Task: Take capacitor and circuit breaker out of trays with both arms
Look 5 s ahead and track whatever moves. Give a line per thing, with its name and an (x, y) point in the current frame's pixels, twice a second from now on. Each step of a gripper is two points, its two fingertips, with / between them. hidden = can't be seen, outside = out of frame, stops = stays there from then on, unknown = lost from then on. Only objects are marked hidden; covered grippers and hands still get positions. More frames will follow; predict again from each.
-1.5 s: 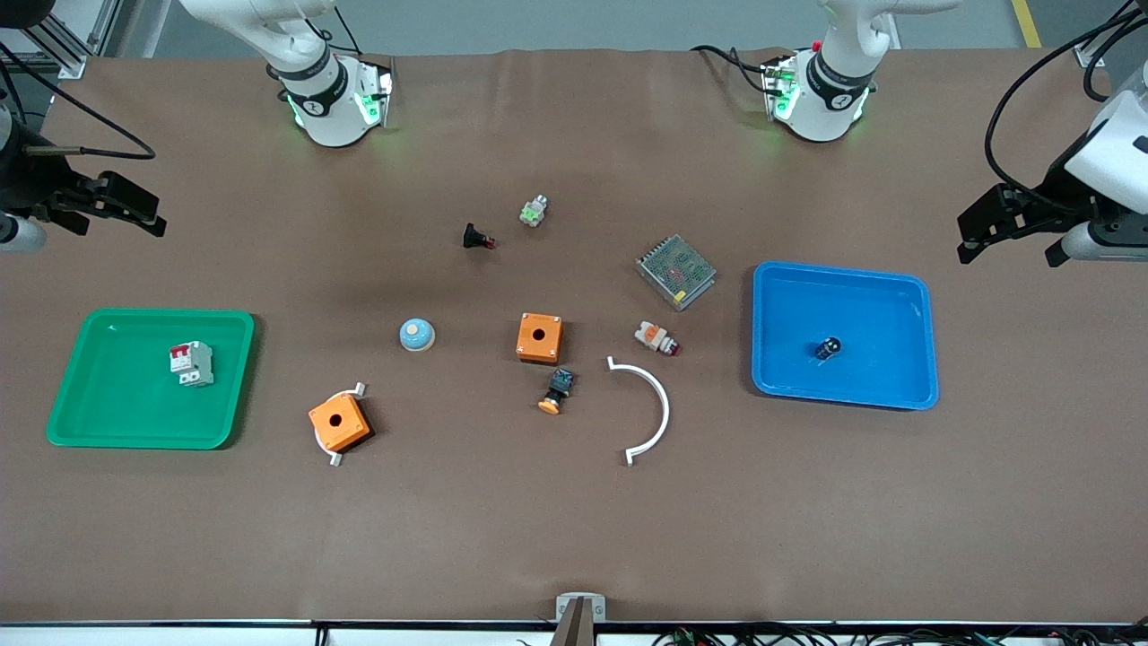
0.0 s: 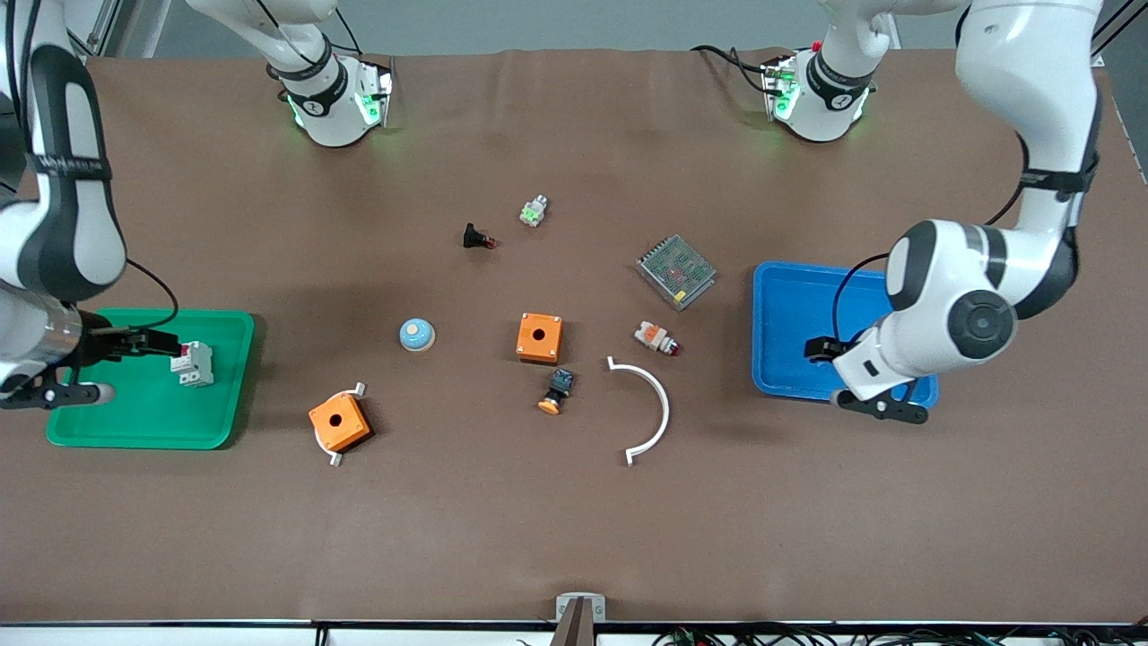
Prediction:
white and red circuit breaker: (192, 362) (192, 362) (192, 363) (194, 365) (197, 366) (275, 360) (372, 360) (439, 365) (454, 368) stops
small black capacitor: (827, 348) hidden hidden hidden hidden hidden hidden hidden hidden hidden (603, 422)
robot's left gripper: (813, 358)/(865, 369) (801, 351)/(849, 362) (804, 345)/(845, 356) (815, 349)/(832, 354) (811, 376)/(829, 381) (720, 397)/(739, 399) (635, 409)/(653, 407) (593, 415)/(610, 412) (592, 419)/(609, 416) (588, 424)/(615, 420) (585, 436)/(630, 429)
robot's right gripper: (122, 356)/(177, 352) (146, 365)/(193, 357) (164, 364)/(203, 357) (180, 368)/(200, 364) (179, 367)/(200, 362) (253, 359)/(275, 356) (363, 355)/(386, 355) (439, 361)/(460, 362) (442, 364)/(462, 367) (422, 360)/(468, 368) (344, 340)/(399, 351)

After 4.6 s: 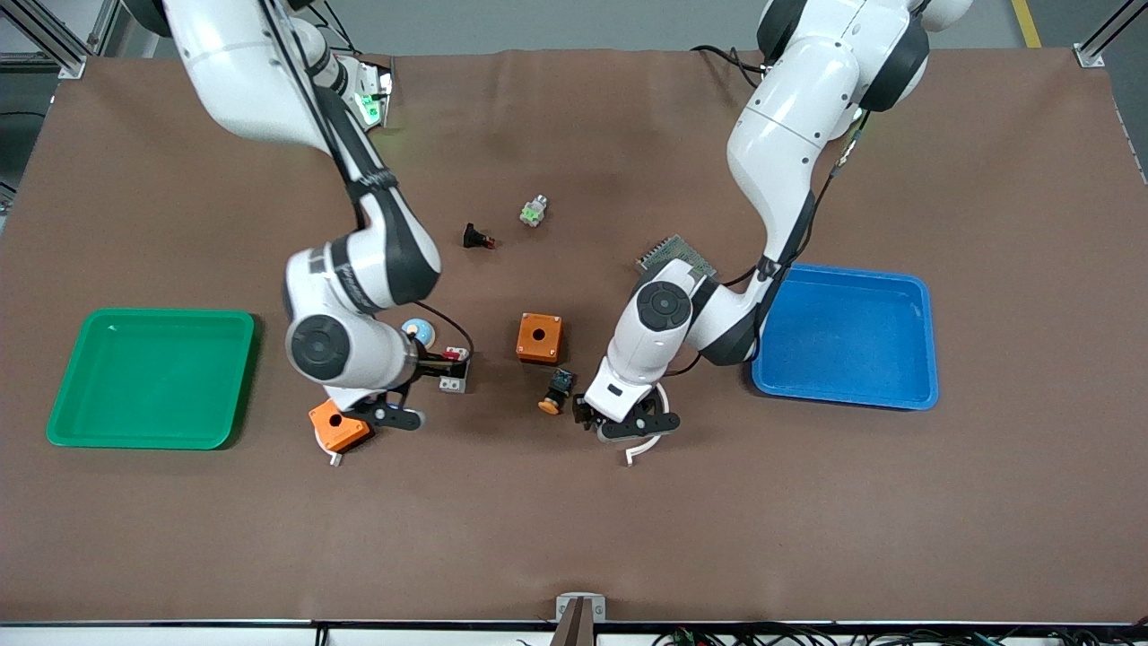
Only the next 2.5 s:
robot's left gripper: (585, 426)/(618, 421) (603, 440)/(650, 431) (742, 421)/(801, 411) (848, 368)/(913, 362) (898, 310)/(969, 313) (928, 267)/(1003, 271)
robot's right gripper: (407, 359)/(455, 367) (298, 332)/(356, 343) (141, 315)/(208, 318) (98, 301)/(168, 300) (72, 295)/(143, 292) (60, 270)/(131, 268)

